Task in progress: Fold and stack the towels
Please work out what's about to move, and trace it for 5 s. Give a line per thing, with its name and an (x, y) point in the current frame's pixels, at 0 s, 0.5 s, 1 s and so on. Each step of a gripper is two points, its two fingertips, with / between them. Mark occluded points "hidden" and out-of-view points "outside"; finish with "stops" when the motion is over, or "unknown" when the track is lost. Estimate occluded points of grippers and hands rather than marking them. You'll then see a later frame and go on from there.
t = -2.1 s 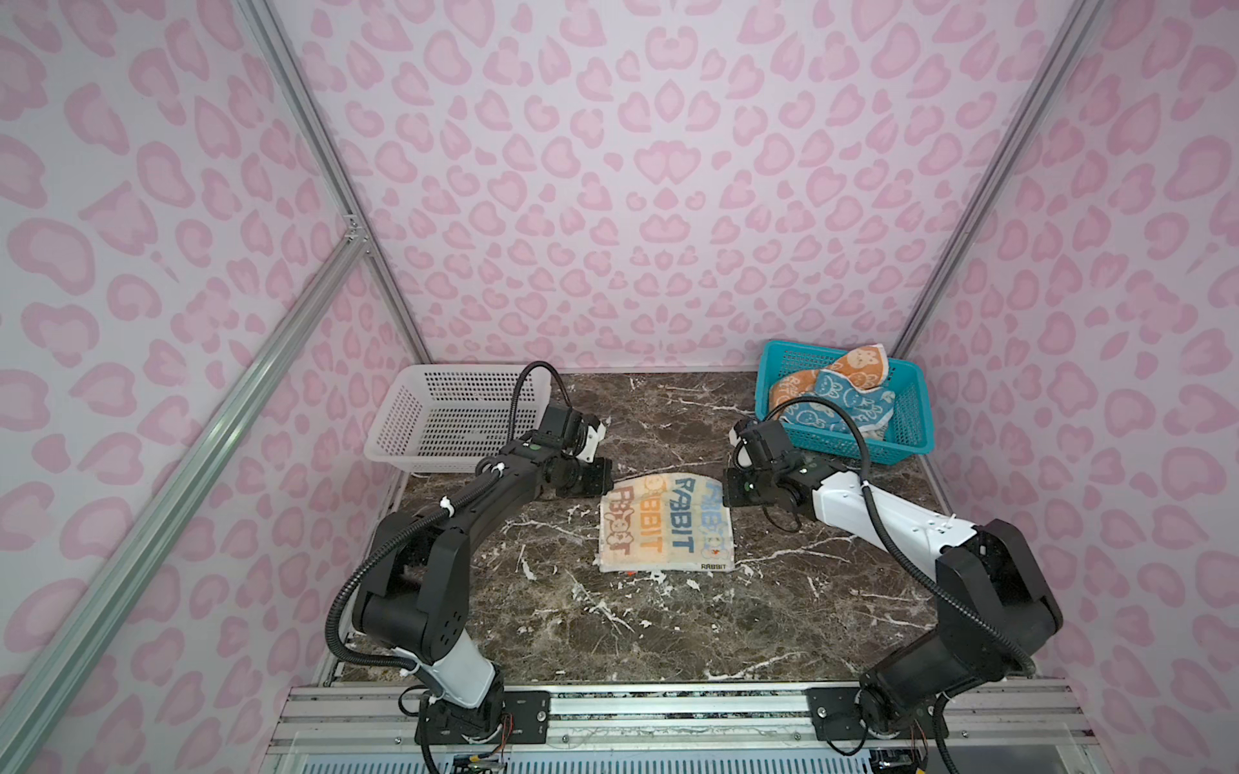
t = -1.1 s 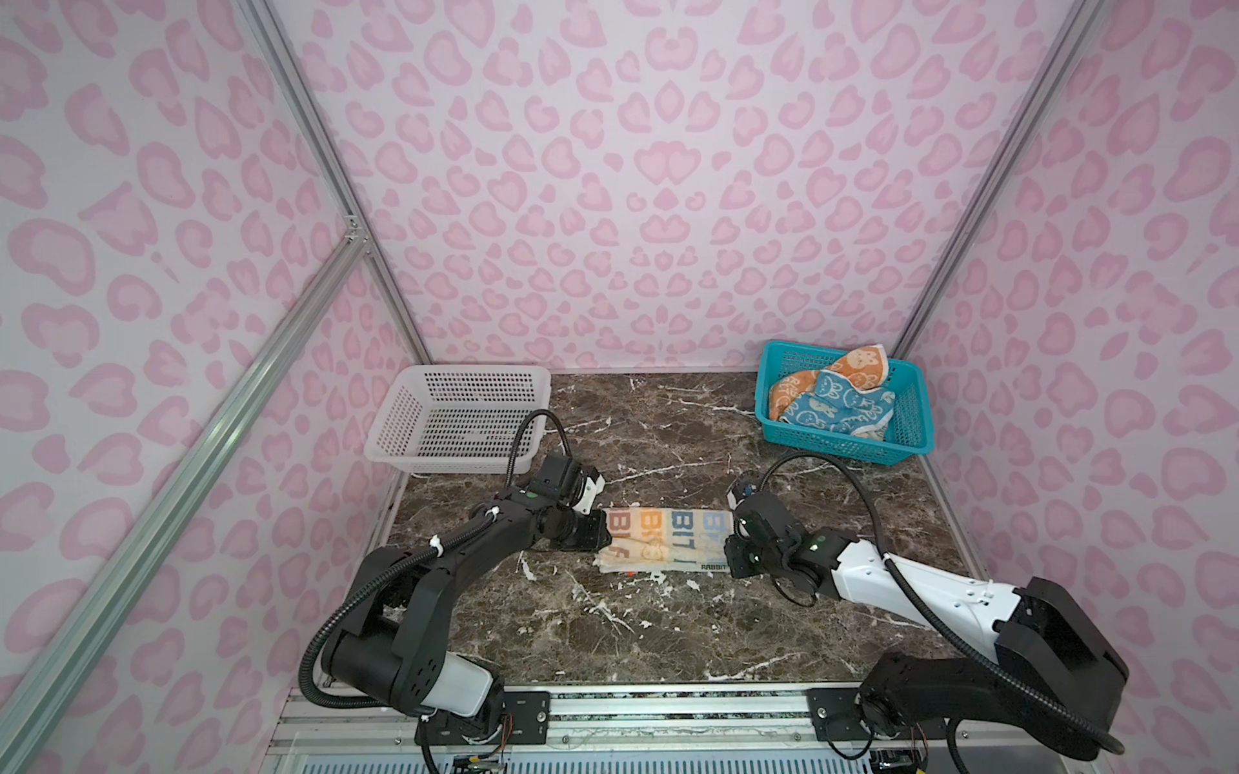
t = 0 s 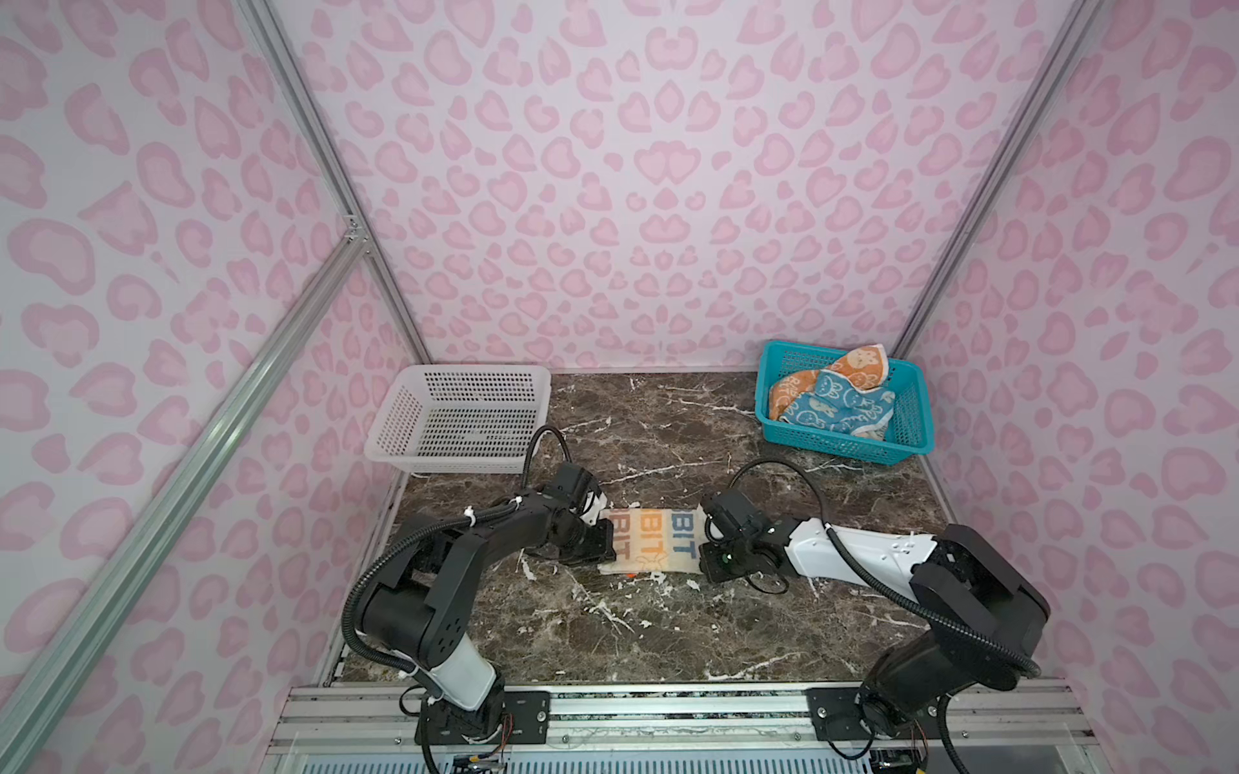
cream towel with colored letters: (658, 540) (657, 540) (656, 541) (656, 542) (656, 541) (659, 539) (661, 538) (663, 537) (664, 535) (661, 522) (645, 494)
robot's left gripper: (615, 557)/(617, 556) (602, 523)/(621, 521) (566, 493)/(598, 487) (537, 534)/(570, 524) (551, 570)/(581, 557) (579, 565)/(603, 548) (602, 549)/(622, 531) (632, 551)/(650, 535) (635, 539)/(648, 529) (643, 527)/(644, 527) (631, 483)/(632, 483)
robot's right gripper: (703, 568)/(712, 566) (687, 553)/(713, 538) (658, 565)/(674, 536) (643, 573)/(654, 544) (643, 564)/(649, 550) (653, 551)/(655, 546) (654, 551)/(656, 547) (655, 550)/(658, 546) (656, 552)/(660, 547) (653, 552)/(677, 523) (656, 538)/(693, 512)

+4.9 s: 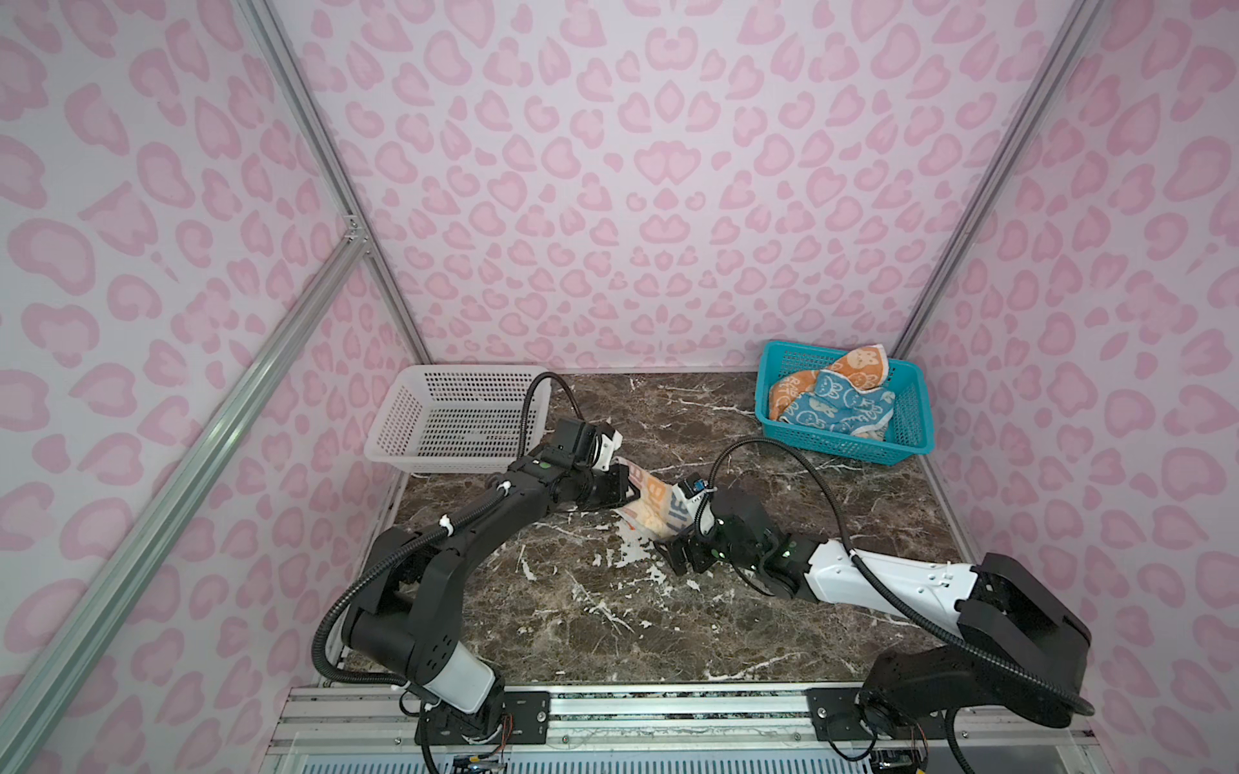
cream towel with colored letters: (656, 505) (600, 449) (550, 420) (530, 415) (514, 421) (496, 432) (487, 433) (479, 433) stops
robot's left gripper: (638, 493)/(639, 492) (589, 428)/(590, 428) (529, 391)/(530, 391) (495, 401)/(496, 401) (471, 415)/(472, 415) (467, 427)/(468, 427) (450, 419)/(451, 419) (431, 413)/(465, 415) (435, 423)/(477, 419) (438, 409)/(484, 403) (464, 416)/(513, 411)
robot's right gripper: (656, 542)/(693, 516) (645, 509)/(683, 482) (637, 510)/(674, 481) (638, 512)/(675, 481) (638, 512)/(675, 481) (643, 509)/(681, 479) (639, 507)/(677, 477) (636, 507)/(673, 477) (635, 506)/(672, 476) (637, 505)/(674, 474) (677, 459)/(719, 437)

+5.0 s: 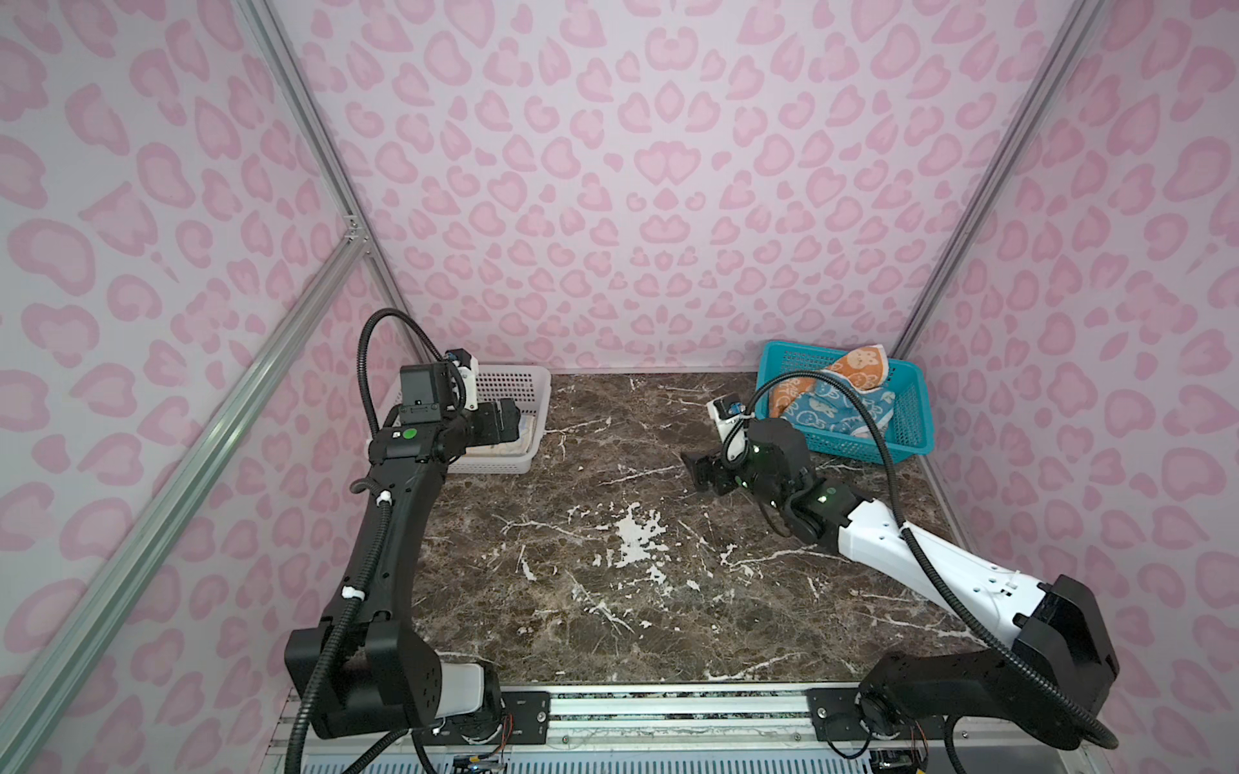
blue and cream bunny towel: (842, 408) (842, 408) (842, 408) (842, 408) (842, 408) (845, 404) (858, 399) (796, 358) (706, 426) (720, 513) (732, 531)
robot's left gripper: (467, 419)/(515, 414) (502, 457)/(550, 459) (540, 492)/(584, 496) (568, 497)/(611, 501) (584, 489)/(625, 491) (594, 481)/(634, 483) (603, 463)/(643, 468) (601, 454)/(642, 462) (583, 459)/(626, 469) (578, 473)/(622, 481) (571, 474)/(615, 477)
robot's right gripper: (684, 453)/(727, 432) (797, 400)/(842, 397) (834, 412)/(870, 417) (834, 425)/(868, 433) (841, 431)/(852, 433) (863, 403)/(864, 403) (846, 355)/(847, 355) (807, 271)/(809, 270) (755, 308)/(756, 307) (773, 444)/(787, 441) (721, 456)/(746, 441)

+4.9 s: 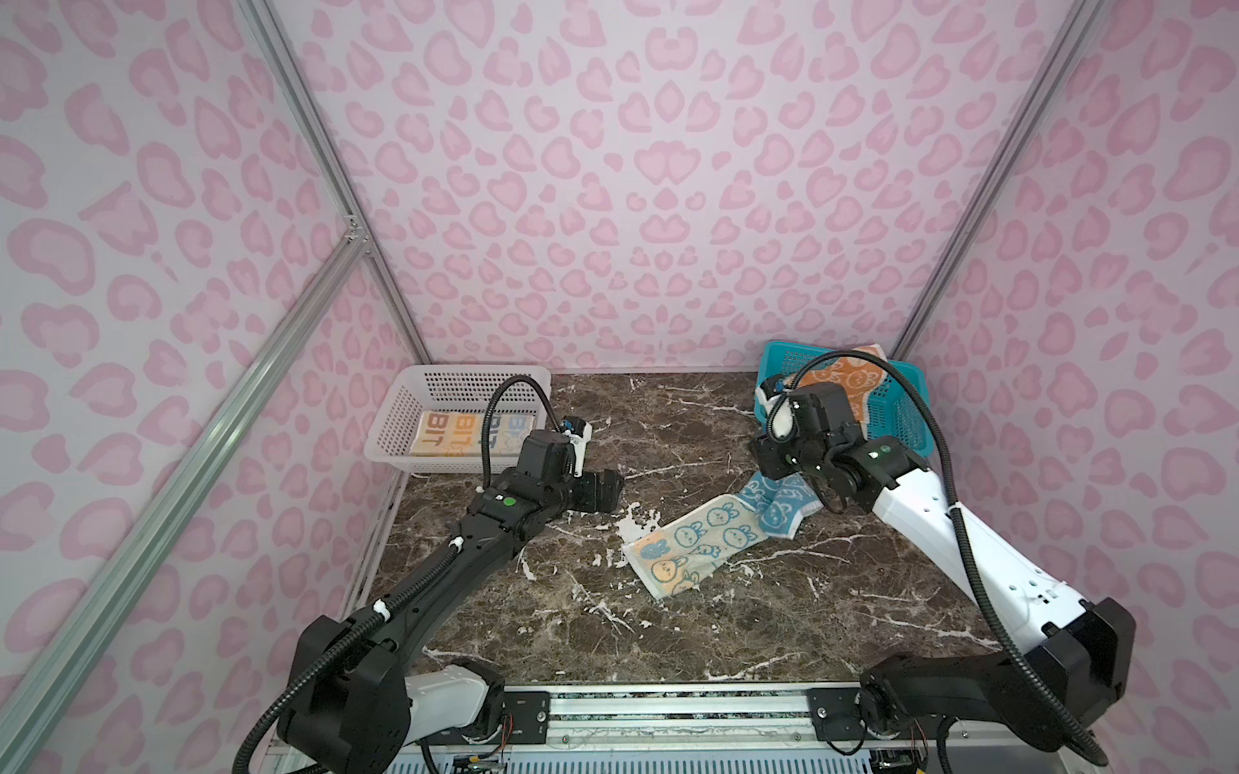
blue and cream bunny towel: (732, 530) (732, 534) (732, 536) (732, 536) (734, 534) (745, 525) (745, 519) (749, 517) stops
robot's left gripper: (578, 474)/(621, 479) (535, 486)/(579, 478) (513, 502)/(556, 489) (512, 507)/(556, 494) (515, 507)/(558, 495) (571, 502)/(611, 506) (635, 477)/(670, 494) (662, 501)/(692, 519) (671, 517)/(686, 525) (671, 526)/(684, 533) (680, 529)/(681, 529)
robot's right gripper: (748, 448)/(776, 436) (655, 510)/(673, 491) (620, 541)/(637, 526) (627, 562)/(644, 547) (635, 542)/(637, 541) (654, 478)/(655, 478) (677, 455)/(678, 455) (694, 444)/(695, 445) (708, 441)/(709, 441) stops

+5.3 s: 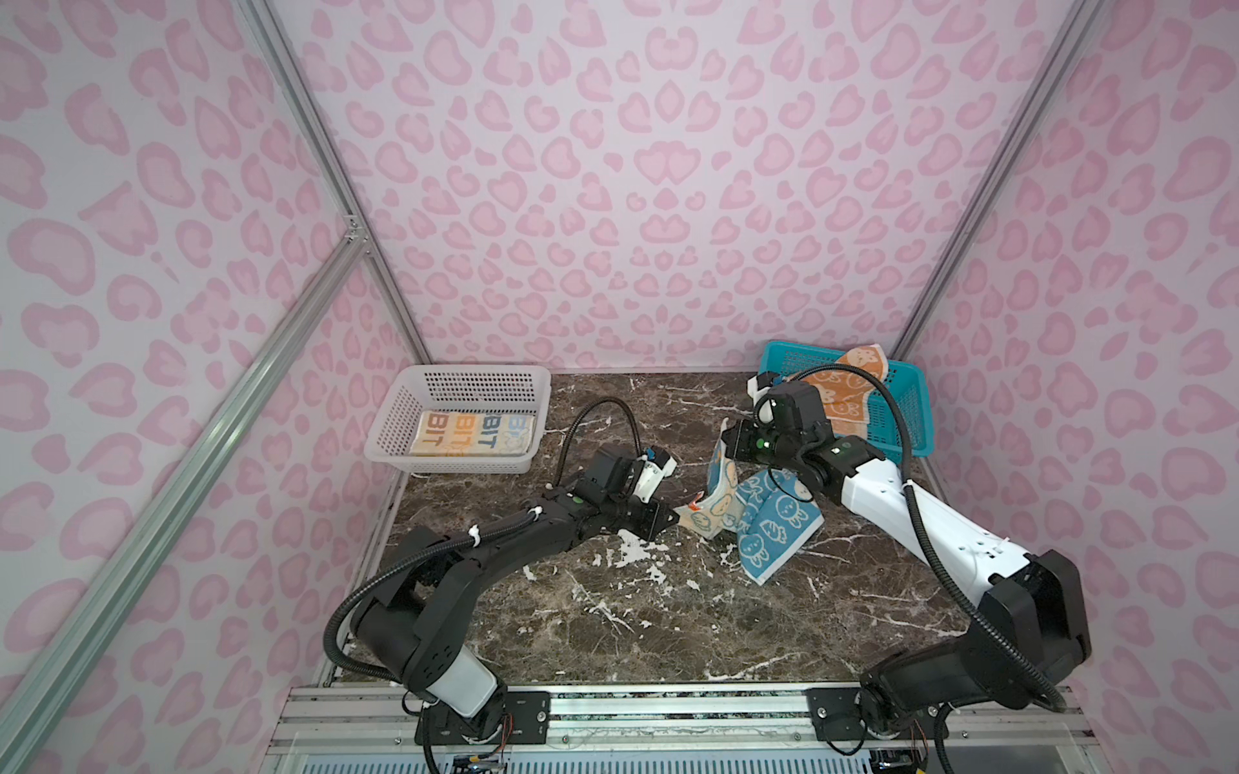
blue and cream bunny towel: (755, 511) (693, 404) (668, 390) (667, 458) (666, 495) (666, 497) (666, 497) (666, 497) (666, 497) (666, 496) (668, 467)
robot's left gripper: (678, 515)/(679, 515) (610, 349)/(610, 349) (595, 334)/(596, 335) (613, 491)/(613, 492) (609, 528)/(609, 528) (610, 534)/(611, 534) (610, 535)/(610, 535) (610, 535)/(611, 535) (610, 536)/(611, 536) (612, 526)/(612, 526) (612, 466)/(612, 466)
robot's right gripper: (722, 435)/(723, 436) (717, 325)/(719, 325) (740, 322)/(741, 321) (722, 513)/(723, 513) (732, 519)/(758, 503) (717, 516)/(738, 497) (702, 540)/(719, 525) (697, 534)/(712, 524) (703, 531)/(704, 530) (707, 511)/(708, 510) (725, 458)/(727, 458)

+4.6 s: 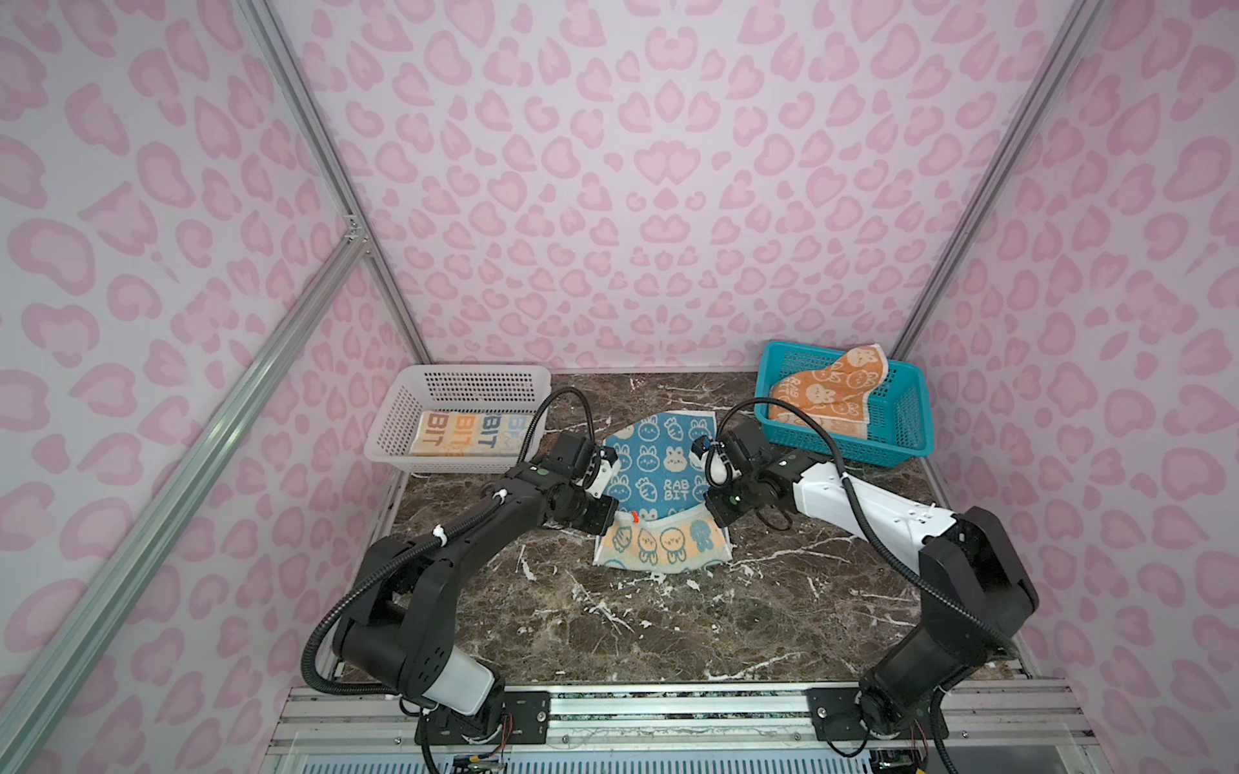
blue and cream bunny towel: (666, 495) (668, 461) (676, 455) (683, 499) (669, 512) (667, 509) (666, 511) (666, 515) (666, 522) stops
robot's left gripper: (613, 519)/(613, 519) (609, 453)/(610, 453) (586, 414)/(586, 415) (596, 375)/(596, 376) (611, 381)/(611, 381) (612, 423)/(612, 423) (613, 468)/(613, 468) (614, 502)/(615, 503) (617, 533)/(617, 534) (616, 549)/(616, 550) (617, 552)/(617, 552)
robot's right gripper: (708, 506)/(709, 506) (730, 446)/(731, 445) (778, 417)/(779, 415) (796, 360)/(798, 359) (746, 380)/(747, 380) (732, 423)/(732, 423) (729, 474)/(729, 474) (724, 504)/(725, 503) (725, 545)/(726, 544) (722, 552)/(723, 551) (727, 563)/(727, 562)

